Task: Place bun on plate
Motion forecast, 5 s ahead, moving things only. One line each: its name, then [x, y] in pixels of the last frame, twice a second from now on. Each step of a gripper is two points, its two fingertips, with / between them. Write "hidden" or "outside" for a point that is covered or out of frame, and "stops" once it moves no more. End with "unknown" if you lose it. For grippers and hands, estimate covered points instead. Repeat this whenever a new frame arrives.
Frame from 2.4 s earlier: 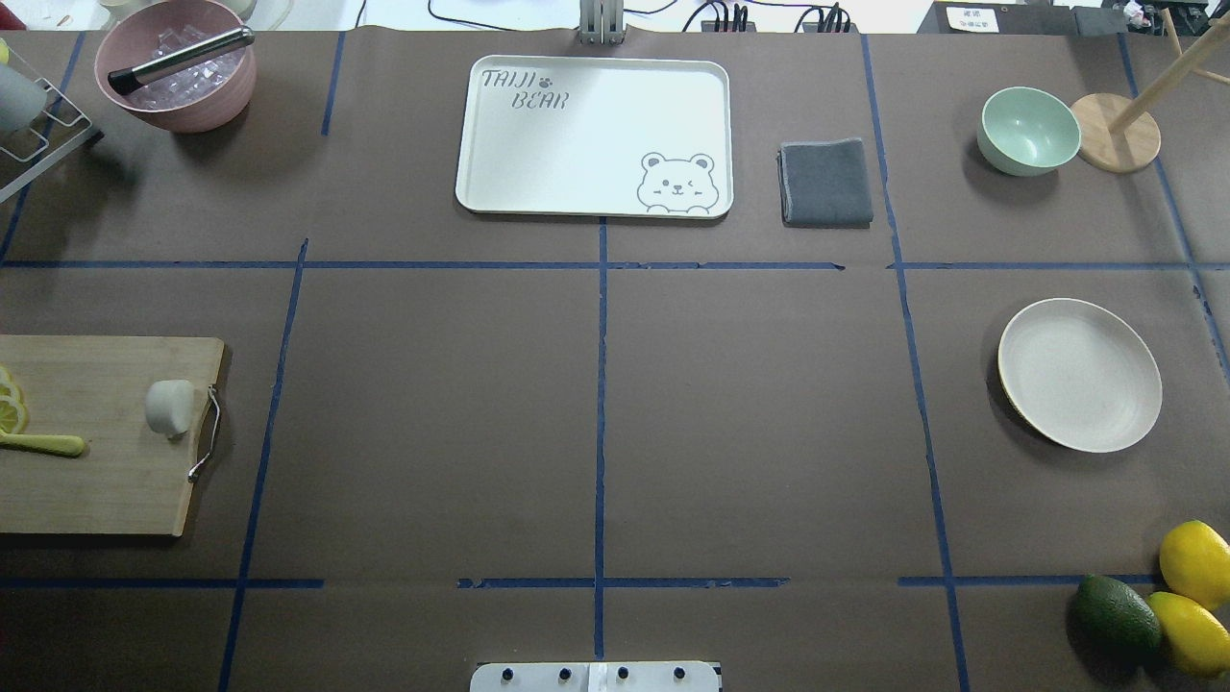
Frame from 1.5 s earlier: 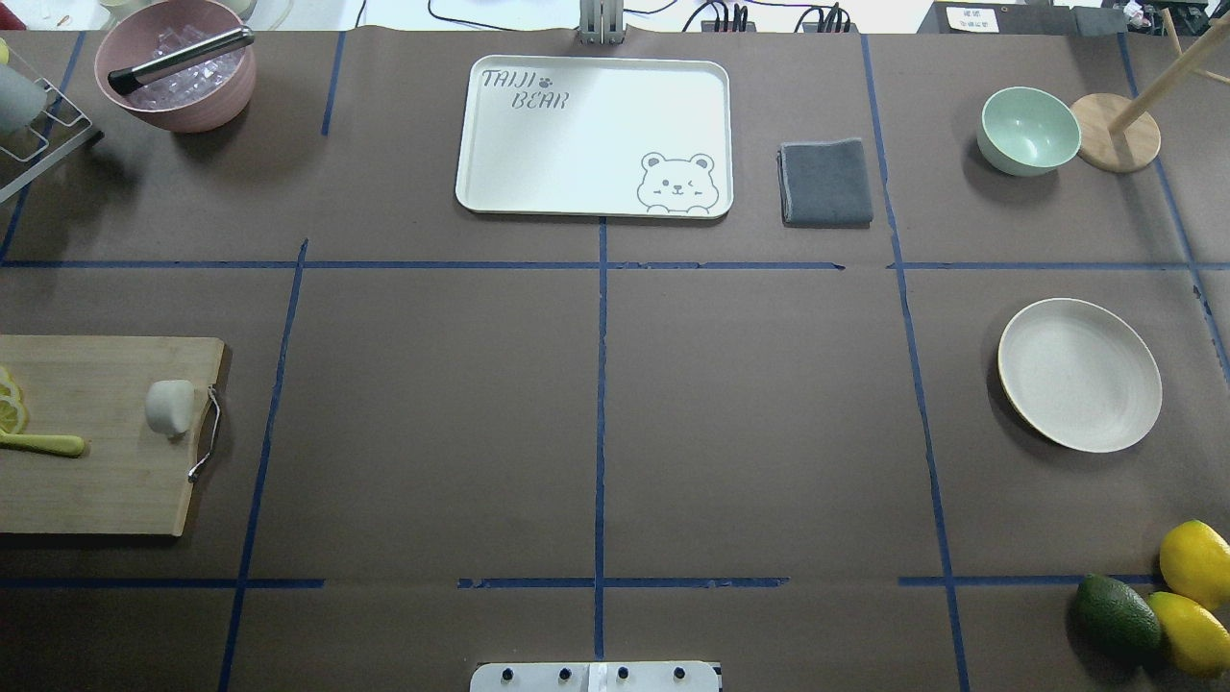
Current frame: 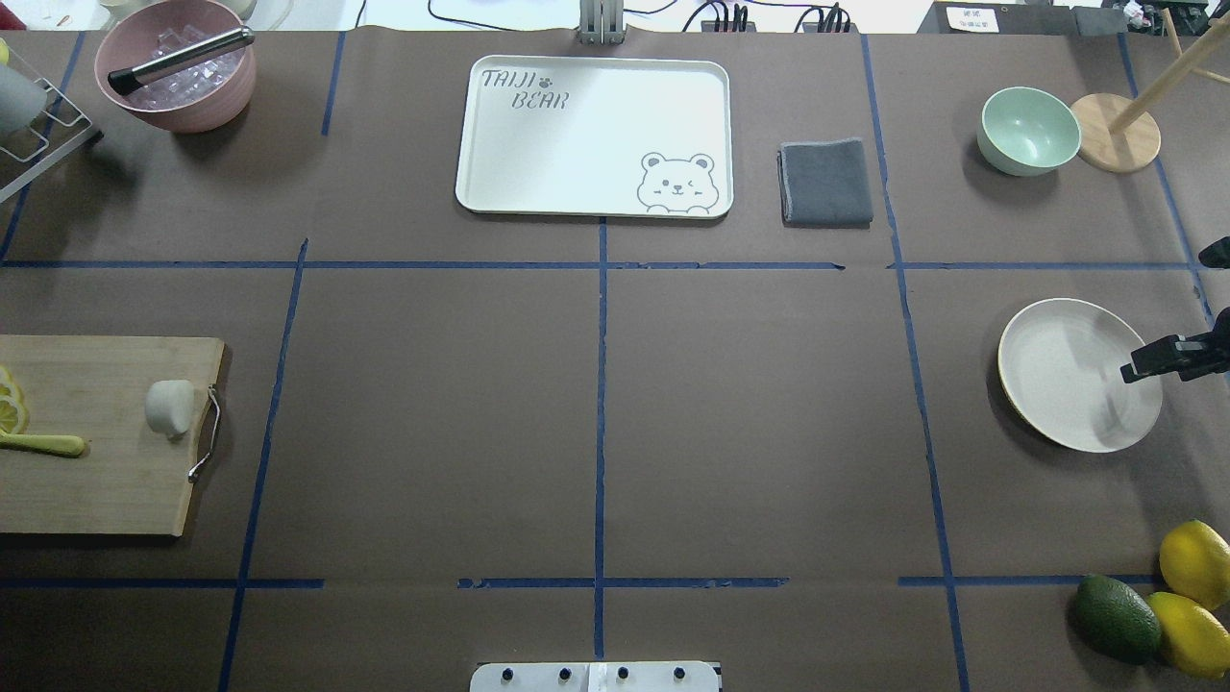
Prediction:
round white plate: [1078, 375] [1067, 375] [1056, 375] [950, 333] [776, 297] [651, 328] [593, 354] [590, 362] stops
robot's right gripper: [1126, 374]/[1181, 372] [1137, 377]/[1157, 376] [1135, 369]/[1138, 369] [1061, 321]/[1063, 321] [859, 296]/[862, 297] [702, 340]/[705, 341] [670, 374]/[673, 375] [673, 338]/[713, 351] [815, 238]/[882, 250] [1089, 193]/[1156, 187] outside

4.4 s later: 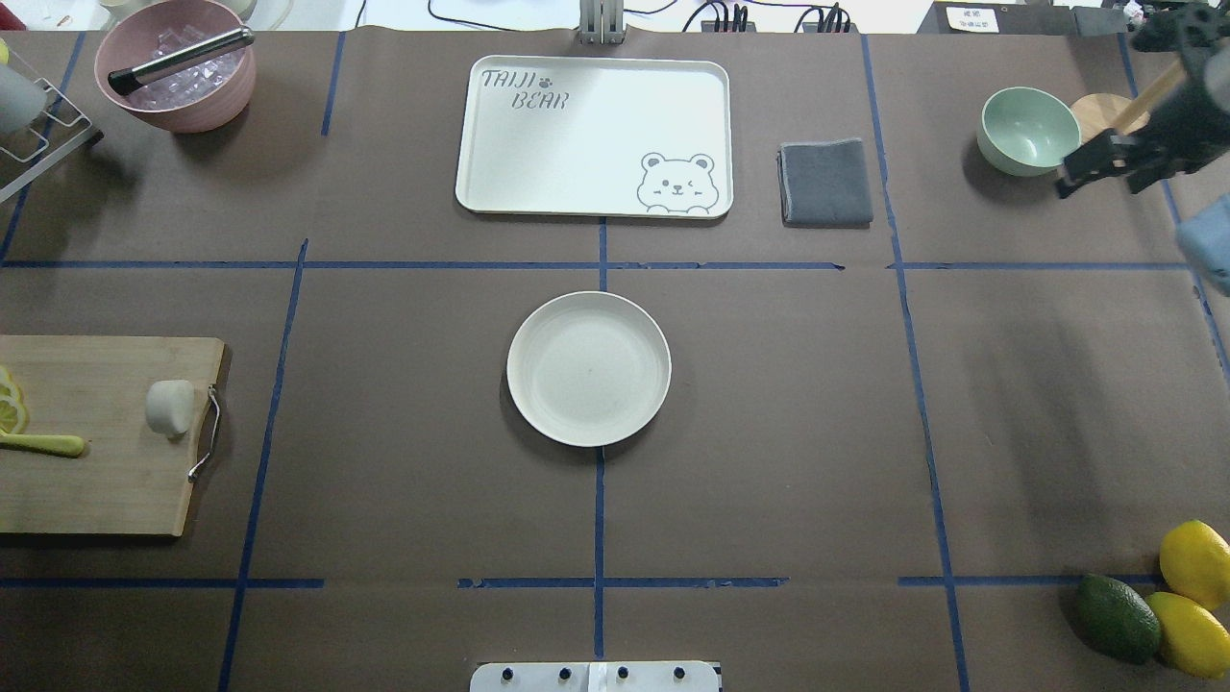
small white bun: [169, 406] [169, 406] [169, 406] [169, 406] [171, 405] [176, 402] [180, 400] [303, 398] [441, 395] [579, 393] [595, 385]
robot's left gripper: outside outside outside [38, 308]/[109, 326] [127, 376]/[198, 384] [132, 399]/[189, 403] [170, 397]/[180, 398] [263, 347]/[275, 348] [454, 337]/[471, 336] [596, 393]/[616, 391] [598, 383]/[618, 381]
robot's right gripper: [1055, 193]/[1122, 189] outside outside outside outside outside outside outside outside stops

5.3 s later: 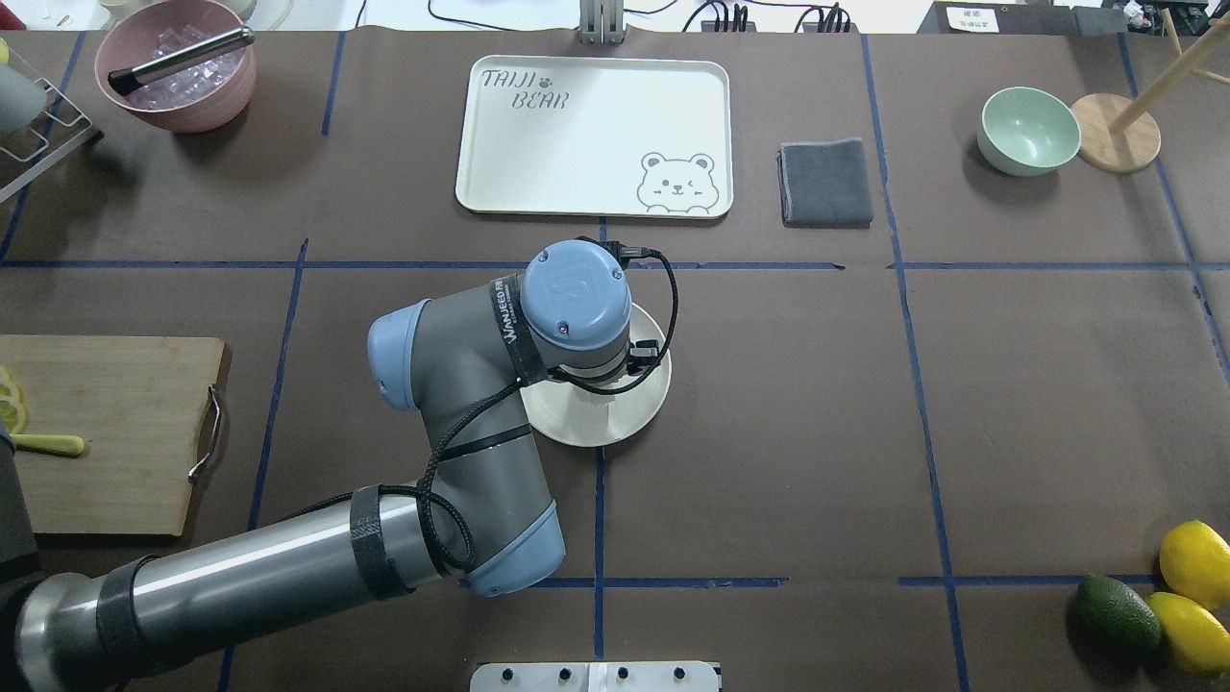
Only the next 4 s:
robot's left gripper: [586, 376]/[610, 374] [555, 367]/[624, 363] [402, 304]/[477, 314] [63, 237]/[135, 263] outside outside stops

